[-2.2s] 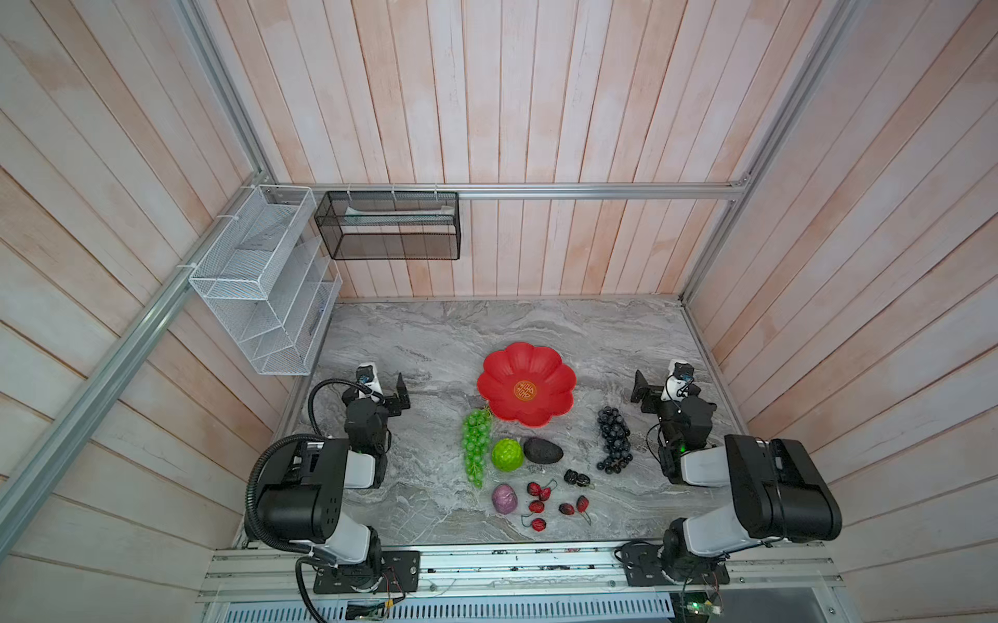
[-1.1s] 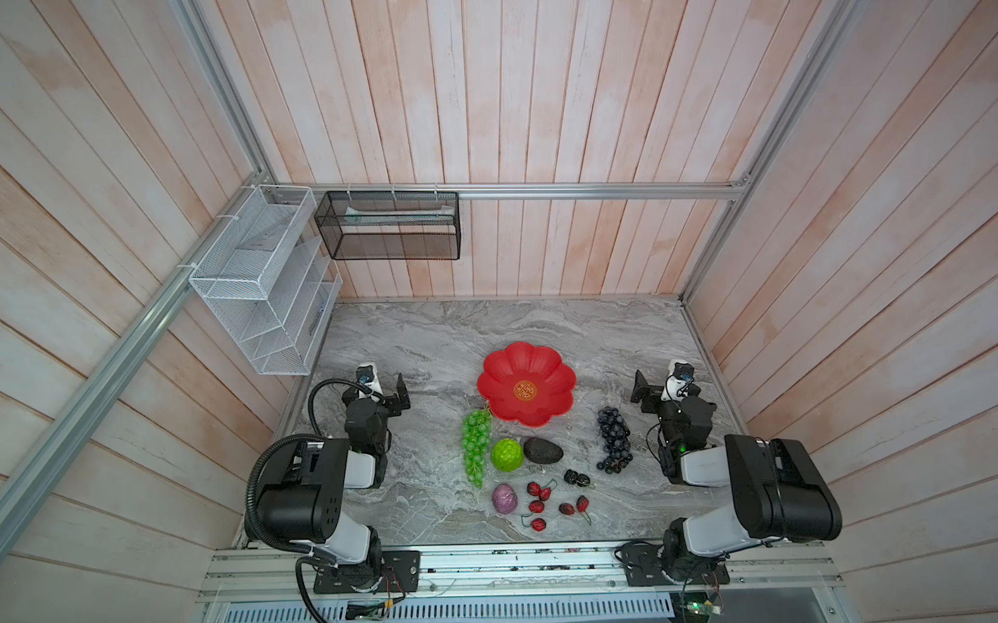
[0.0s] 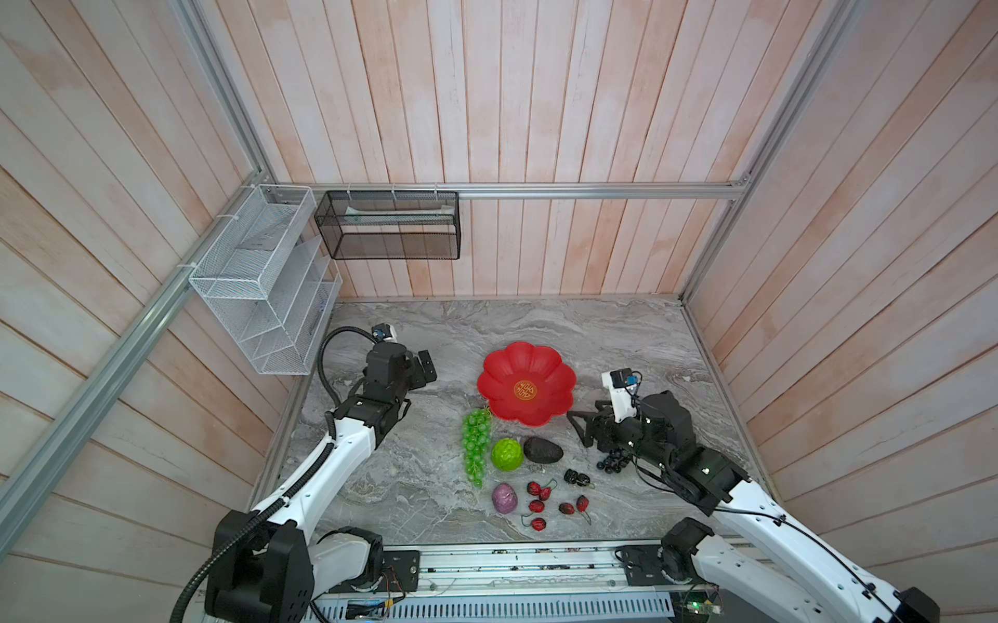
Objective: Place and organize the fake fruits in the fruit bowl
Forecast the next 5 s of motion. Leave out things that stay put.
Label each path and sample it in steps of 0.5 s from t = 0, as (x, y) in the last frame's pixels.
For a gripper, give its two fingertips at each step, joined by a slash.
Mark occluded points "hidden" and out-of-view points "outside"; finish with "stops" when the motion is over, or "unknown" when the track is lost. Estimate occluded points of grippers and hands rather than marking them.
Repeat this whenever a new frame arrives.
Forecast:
dark avocado: (543, 450) (543, 450) (543, 450) (543, 450) (546, 445) (549, 411) (544, 373) (539, 375) stops
left gripper: (426, 350)/(399, 347) (430, 364)/(410, 360) (430, 371)/(410, 368) (430, 371)/(409, 368) (426, 371)/(406, 368) (427, 372)/(407, 368) (427, 371)/(407, 368) (428, 371)/(407, 368) (432, 375)/(413, 368) (448, 397)/(435, 376) (475, 422)/(460, 401)
right gripper: (566, 414)/(597, 402) (541, 449)/(562, 433) (532, 463)/(541, 438) (534, 463)/(541, 441) (537, 457)/(544, 435) (541, 422)/(546, 399) (538, 384)/(541, 362) (532, 384)/(536, 364) (529, 383)/(535, 362) (528, 384)/(535, 358) (546, 391)/(549, 366)

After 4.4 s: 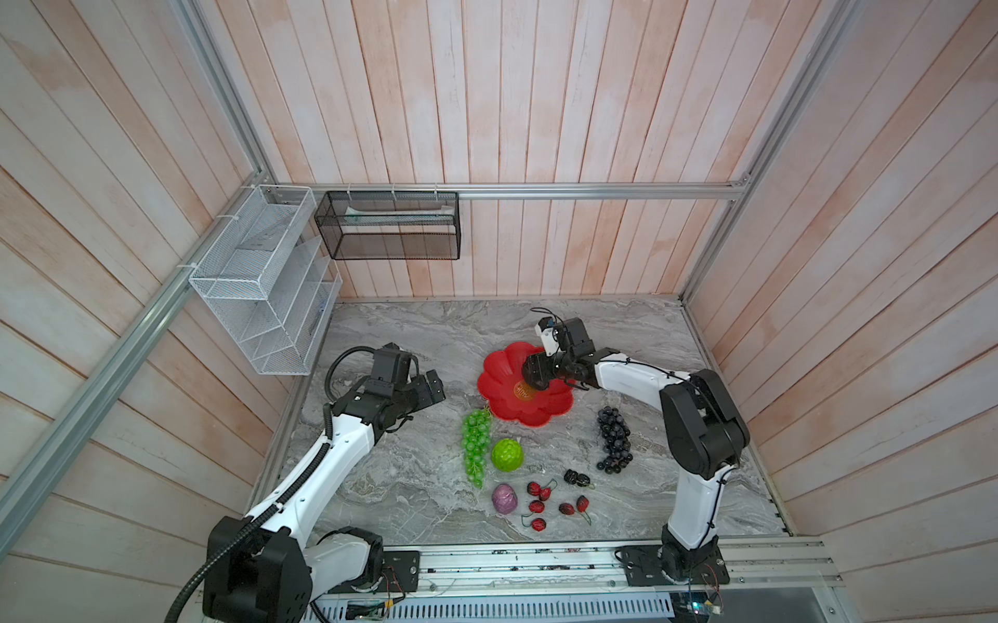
round green fruit: (507, 455) (507, 455) (507, 455) (507, 454) (510, 452) (513, 451) (513, 410) (510, 379) stops
left gripper: (444, 394)/(432, 372) (472, 419)/(456, 398) (499, 444)/(481, 423) (521, 464)/(501, 444) (524, 461)/(503, 442) (527, 458)/(505, 441) (525, 418)/(505, 401) (519, 387)/(502, 370) (521, 384)/(502, 369) (525, 383)/(501, 368) (516, 389)/(502, 369)
right gripper: (526, 383)/(533, 357) (543, 390)/(547, 365) (561, 398)/(561, 373) (575, 403)/(572, 380) (575, 403)/(572, 379) (575, 402)/(572, 379) (575, 393)/(570, 370) (577, 391)/(571, 367) (580, 393)/(574, 370) (581, 395)/(575, 370) (575, 401)/(568, 376)

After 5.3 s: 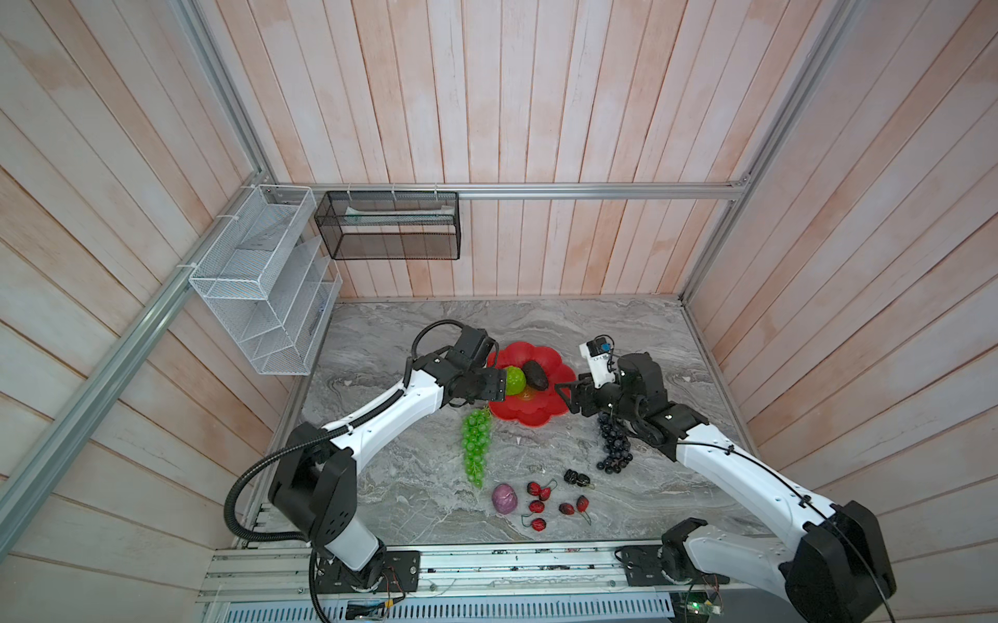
round purple fruit: (504, 498) (504, 498) (504, 498) (507, 481) (516, 436) (522, 408) (524, 404) stops
left gripper: (504, 399)/(504, 371) (480, 411)/(476, 385) (472, 410)/(467, 384) (466, 410)/(461, 383) (465, 410)/(460, 383) (464, 410)/(459, 383) (461, 410)/(457, 383) (459, 410)/(454, 383) (461, 407)/(455, 380) (464, 405)/(458, 377) (468, 402)/(462, 374)
right gripper: (566, 410)/(557, 385) (502, 480)/(522, 464) (499, 501)/(513, 480) (502, 496)/(511, 471) (513, 451)/(521, 426) (520, 421)/(528, 397) (521, 414)/(530, 393) (522, 408)/(531, 389) (541, 399)/(544, 379) (564, 390)/(560, 367) (596, 398)/(589, 378)

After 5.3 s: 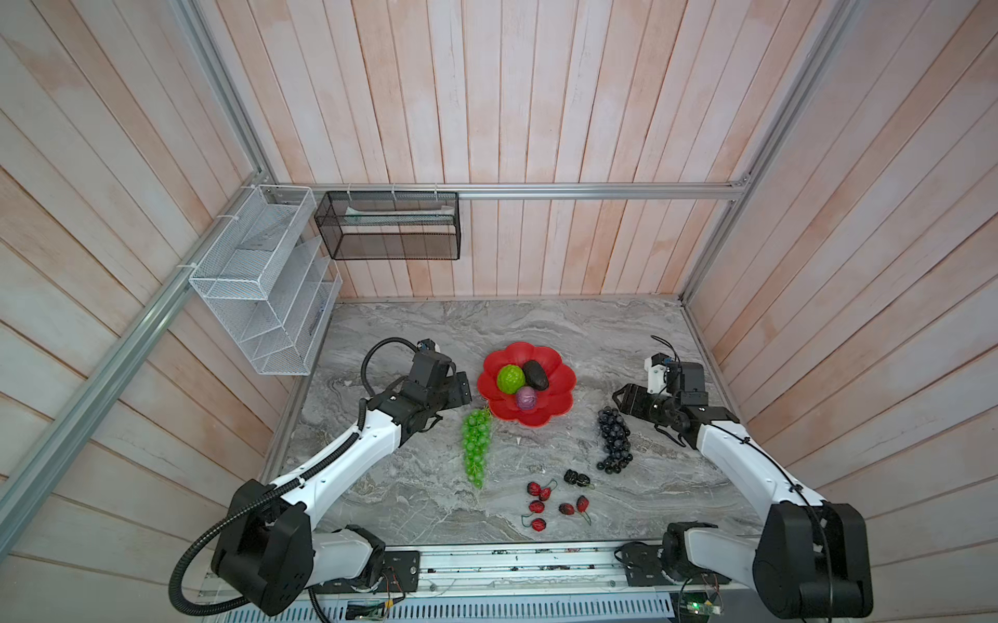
black grape bunch: (614, 441) (614, 441) (615, 441) (616, 441) (612, 433) (611, 418) (614, 423) (618, 435) (621, 443) (626, 438) (630, 433)
right gripper: (618, 410)/(613, 392) (611, 409)/(606, 396) (604, 407)/(603, 397) (603, 413)/(605, 408) (603, 405)/(605, 401) (610, 397)/(611, 392) (606, 406)/(608, 401) (599, 419)/(602, 414) (594, 429)/(597, 423) (592, 423)/(597, 417) (590, 418)/(597, 412)

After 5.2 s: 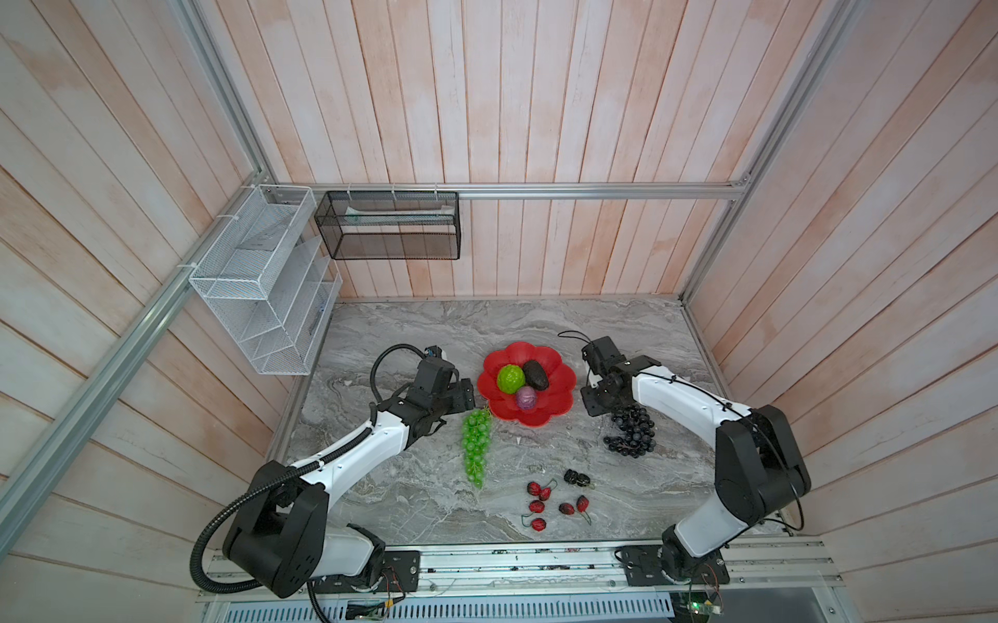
black grape bunch: (632, 431) (632, 431) (632, 431) (628, 429) (613, 411) (595, 377) (570, 362) (529, 386) (522, 391) (522, 397) (532, 400)
right gripper: (589, 416)/(597, 410) (589, 429)/(603, 419) (593, 430)/(603, 423) (596, 423)/(601, 419) (598, 396)/(602, 392) (591, 363)/(594, 358) (569, 340)/(572, 334) (532, 357)/(533, 351) (525, 369)/(526, 362) (526, 378)/(528, 372) (542, 380)/(543, 373)

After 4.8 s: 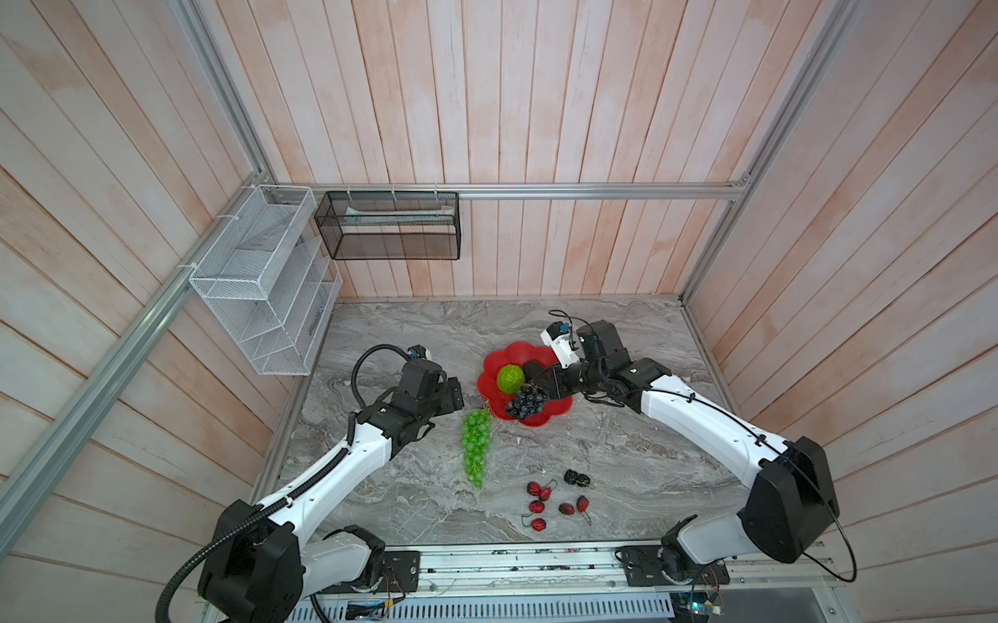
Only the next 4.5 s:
left gripper: (463, 405)/(457, 377) (465, 403)/(458, 375) (465, 404)/(459, 376) (465, 405)/(460, 377) (469, 409)/(465, 381) (473, 415)/(471, 389) (473, 421)/(472, 398) (482, 407)/(485, 385) (486, 413)/(483, 396) (491, 419)/(481, 408)
right gripper: (535, 382)/(536, 375) (552, 377)/(554, 371) (554, 375)/(555, 369) (555, 374)/(557, 368) (555, 369)/(557, 362) (557, 368)/(557, 354) (556, 363)/(550, 347) (555, 385)/(550, 368) stops

